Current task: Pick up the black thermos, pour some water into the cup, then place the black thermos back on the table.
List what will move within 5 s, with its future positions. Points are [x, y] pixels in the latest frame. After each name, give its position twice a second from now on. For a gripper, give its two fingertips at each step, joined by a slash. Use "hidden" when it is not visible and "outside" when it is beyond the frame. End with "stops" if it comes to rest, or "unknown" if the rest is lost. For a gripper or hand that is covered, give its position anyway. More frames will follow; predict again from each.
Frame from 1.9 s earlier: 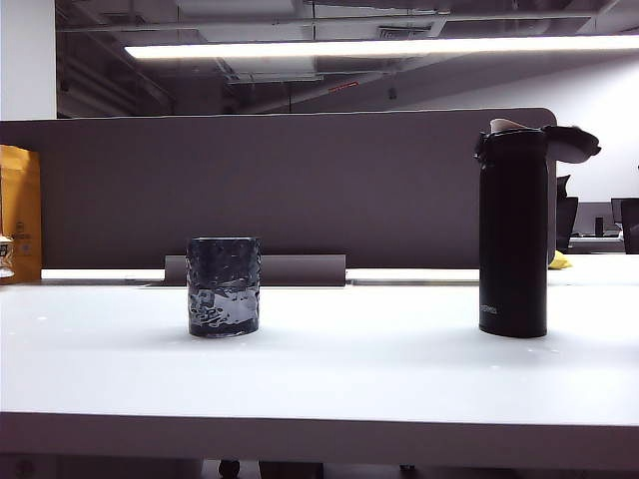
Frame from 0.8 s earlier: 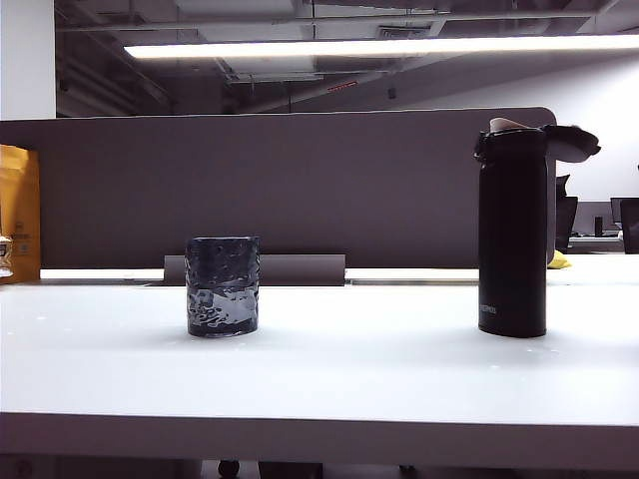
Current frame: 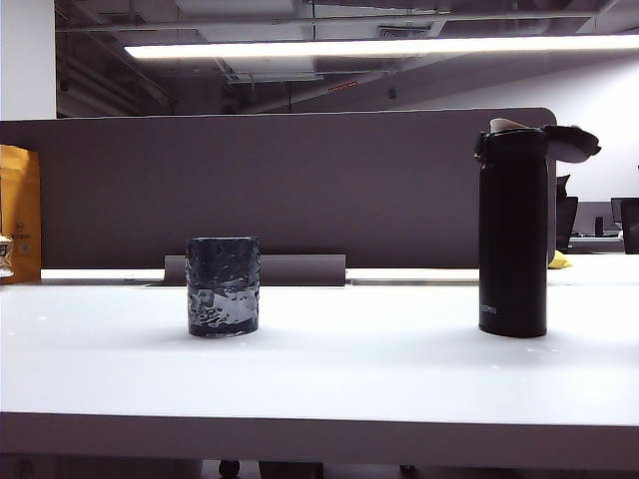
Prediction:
black thermos: [517, 226] [517, 226] [517, 226] [517, 226] [517, 226] [505, 214] [429, 157] [356, 162] [319, 165] [303, 171] [293, 178]
robot's left gripper: outside [207, 78]/[262, 39] [224, 106]/[279, 75] [223, 107]/[279, 76] [219, 121]/[276, 93] [219, 123]/[275, 94] [169, 120]/[228, 103] [159, 201]/[215, 194] [151, 202]/[208, 200] [147, 215]/[205, 211] [140, 226]/[199, 221]
robot's right gripper: outside [524, 105]/[605, 118] [488, 210]/[563, 216] [473, 231]/[544, 232] [467, 220]/[536, 219] [474, 230]/[524, 230] [378, 127]/[419, 120] [322, 180]/[342, 146] [307, 207]/[313, 165] [296, 204]/[295, 159] [288, 205]/[277, 159]

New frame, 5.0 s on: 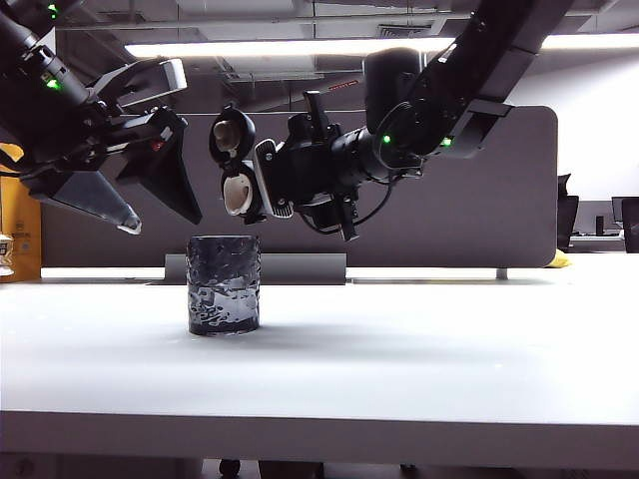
black thermos: [293, 178] [291, 177] [289, 173] [289, 173] [289, 173] [291, 167] [314, 136] [382, 108] [493, 158] [496, 211] [498, 225]
robot's left gripper: [140, 226]/[199, 221] [139, 227]/[199, 222] [136, 232]/[196, 227] [134, 235]/[194, 230] [134, 235]/[194, 230] [134, 235]/[194, 230] [138, 150]/[197, 139] [174, 48]/[224, 4] [341, 110]/[397, 66] [349, 122]/[406, 81] [349, 123]/[406, 81]
robot's right gripper: [288, 205]/[277, 159] [287, 200]/[271, 156] [285, 193]/[269, 149] [286, 191]/[269, 147] [286, 191]/[269, 147] [286, 192]/[273, 147] [289, 187]/[297, 144] [350, 105]/[393, 96] [447, 161]/[497, 160] [452, 224]/[501, 224] [439, 228]/[510, 228]

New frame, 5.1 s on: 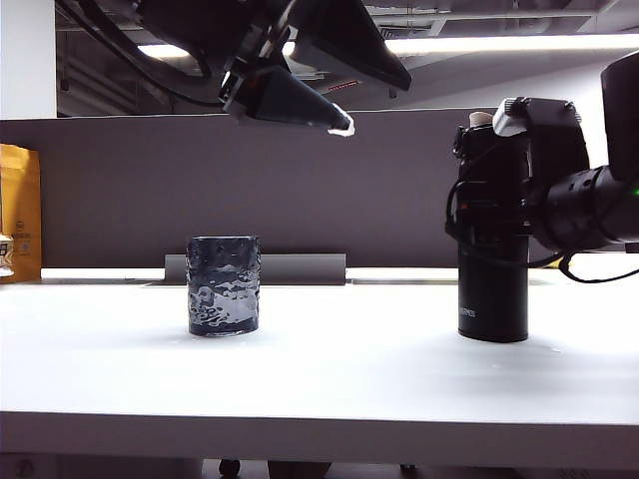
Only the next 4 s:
robot's left gripper: [348, 120]/[405, 78] outside outside [50, 83]/[53, 78] [60, 149]/[63, 145] [58, 171]/[61, 166] outside outside outside
robot's right gripper: [442, 226]/[511, 226] [532, 132]/[536, 132] outside outside outside outside outside outside outside

